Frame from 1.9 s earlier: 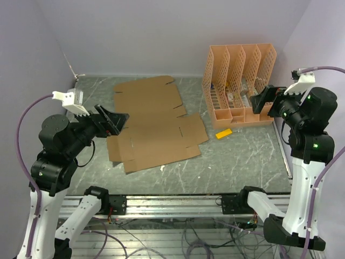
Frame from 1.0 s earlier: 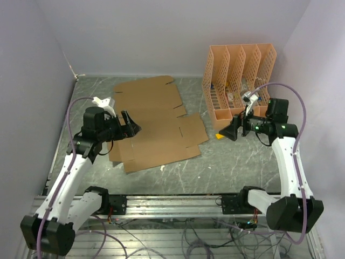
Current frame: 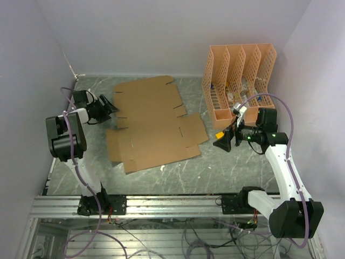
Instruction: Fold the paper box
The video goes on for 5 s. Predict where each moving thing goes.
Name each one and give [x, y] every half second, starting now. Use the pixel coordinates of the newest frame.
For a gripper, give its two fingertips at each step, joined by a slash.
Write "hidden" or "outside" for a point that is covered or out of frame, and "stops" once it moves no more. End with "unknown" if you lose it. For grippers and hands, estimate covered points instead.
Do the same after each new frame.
brown cardboard box blank: [154, 126] [154, 126] [154, 129] [154, 128] [151, 128] [149, 120] [152, 106] [154, 91] [157, 88] [158, 91] [157, 96]
robot's left gripper: [111, 118]/[119, 111] [119, 111]/[122, 108] [121, 110]/[121, 110] [117, 110]/[117, 110] [115, 110]/[115, 110] [115, 104]/[115, 104] [117, 100]/[117, 100] [118, 97]/[118, 97] [119, 96]/[119, 96] [119, 96]/[119, 96] [117, 92]/[121, 97]
robot's right gripper: [213, 143]/[222, 131] [213, 144]/[222, 132] [212, 144]/[221, 133] [212, 144]/[220, 132] [212, 141]/[220, 128] [214, 135]/[222, 123] [214, 128]/[221, 118] [211, 124]/[218, 116] [208, 111]/[216, 100] [211, 104]/[211, 103] [214, 112]/[215, 112]

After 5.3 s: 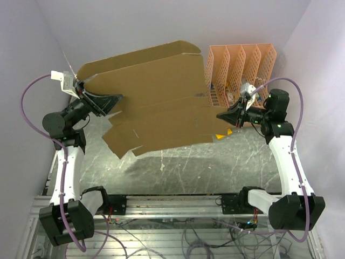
brown cardboard box blank: [157, 99] [161, 101] [163, 100] [163, 98] [160, 94] [159, 87] [154, 79] [153, 72] [155, 80] [160, 91] [161, 96]
robot's left gripper: [118, 90]/[122, 95] [119, 87]/[122, 91] [118, 84]/[121, 87] [122, 88]/[122, 88] [122, 87]/[122, 87] [121, 81]/[121, 81] [122, 83]/[122, 83] [130, 86]/[130, 86] [132, 91]/[132, 91] [127, 84]/[127, 84] [129, 93]/[129, 93]
robot's right gripper: [217, 115]/[217, 114] [221, 115]/[222, 114] [223, 113]/[224, 113] [223, 113]/[224, 113] [221, 111]/[227, 95] [203, 105]/[203, 103] [184, 97]/[184, 96] [175, 89]/[176, 89] [174, 100]/[175, 99] [198, 124]/[200, 105] [219, 117]/[228, 101]

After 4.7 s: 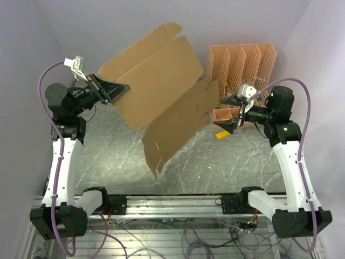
brown cardboard box blank: [162, 96] [161, 97] [161, 98] [158, 97] [153, 103] [154, 103] stops
robot's left gripper: [128, 86]/[128, 86] [130, 94]/[130, 94] [130, 94]/[130, 94] [128, 93]/[128, 93] [126, 96]/[126, 96] [127, 95]/[127, 95] [128, 96]/[128, 96] [128, 96]/[128, 96] stops
robot's right gripper: [213, 121]/[219, 102] [217, 112]/[224, 94] [202, 105]/[207, 88] [196, 102]/[196, 101] [183, 116]/[190, 102] [217, 94]/[220, 86] [203, 95]/[204, 93] [193, 108]/[194, 102] [192, 109]/[193, 100] [188, 106]/[189, 97] [187, 103]/[187, 100]

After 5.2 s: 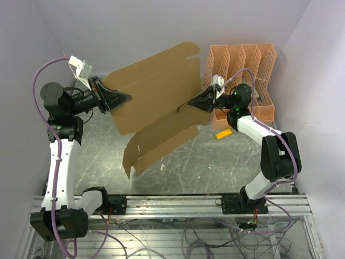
brown cardboard box blank: [156, 104] [157, 106] [157, 86] [156, 65] [156, 48] [158, 51] [151, 62] [151, 85] [151, 108] [152, 124] [158, 124]
robot's left gripper: [131, 97]/[131, 97] [129, 98]/[129, 98] [125, 90]/[125, 90] [109, 64]/[109, 64] [95, 49]/[95, 49] [96, 51]/[96, 51] [105, 77]/[105, 77] [118, 110]/[118, 110] [122, 120]/[122, 120] [124, 124]/[124, 124] [139, 121]/[139, 121]
robot's right gripper: [187, 103]/[187, 102] [198, 109]/[201, 97] [202, 143]/[206, 133] [201, 117]/[205, 113] [210, 86]/[210, 78] [213, 83]/[213, 82] [197, 93]/[198, 93] [191, 128]/[193, 128] [187, 137]/[190, 137] [190, 136]/[190, 136] [187, 135]/[188, 134]

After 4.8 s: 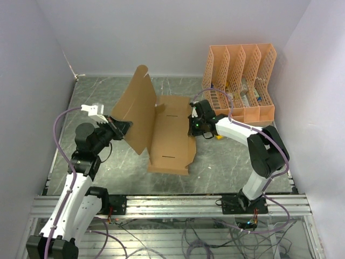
brown cardboard box blank: [155, 124] [160, 124] [167, 125] [168, 124] [168, 124] [167, 123] [163, 122] [163, 125] [161, 129] [159, 129] [157, 129]
robot's left gripper: [132, 122]/[132, 122] [143, 122]/[143, 122] [141, 115]/[141, 115] [139, 111]/[139, 111] [138, 116]/[138, 116] [137, 117]/[137, 117] [136, 117]/[136, 117] [138, 115]/[138, 115] [137, 115]/[137, 115] [132, 116]/[132, 116] [127, 120]/[127, 120]
robot's right gripper: [188, 135]/[189, 134] [187, 134]/[189, 134] [198, 131]/[209, 125] [211, 126]/[217, 110] [206, 132]/[214, 126] [205, 129]/[212, 127] [203, 126]/[204, 126] [194, 135]/[194, 135] [188, 140]/[194, 131] [192, 140]/[192, 117] [185, 197]/[174, 179]

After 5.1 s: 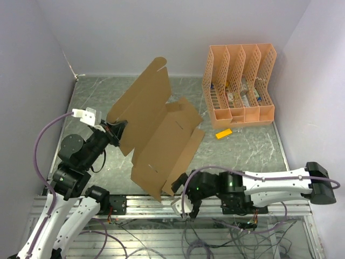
brown cardboard box blank: [156, 129] [156, 129] [155, 129] [154, 128] [154, 128] [155, 127] [159, 127] [164, 128] [166, 130] [167, 123] [168, 128]
robot's left gripper: [126, 120]/[126, 120] [126, 120]/[126, 120] [125, 121]/[125, 121] [124, 122]/[124, 122] [123, 123]/[123, 123] [124, 122]/[124, 122] [132, 118]/[132, 118] [136, 118]/[136, 118] [140, 120]/[140, 120] [140, 114]/[140, 114] [145, 121]/[145, 121]
robot's right gripper: [183, 202]/[172, 184] [173, 201]/[168, 185] [170, 199]/[166, 184] [171, 197]/[167, 185] [170, 197]/[167, 186] [179, 161]/[175, 139] [217, 124]/[223, 108] [210, 121]/[218, 106] [206, 119]/[212, 108] [208, 110]/[208, 110] [208, 120]/[208, 120]

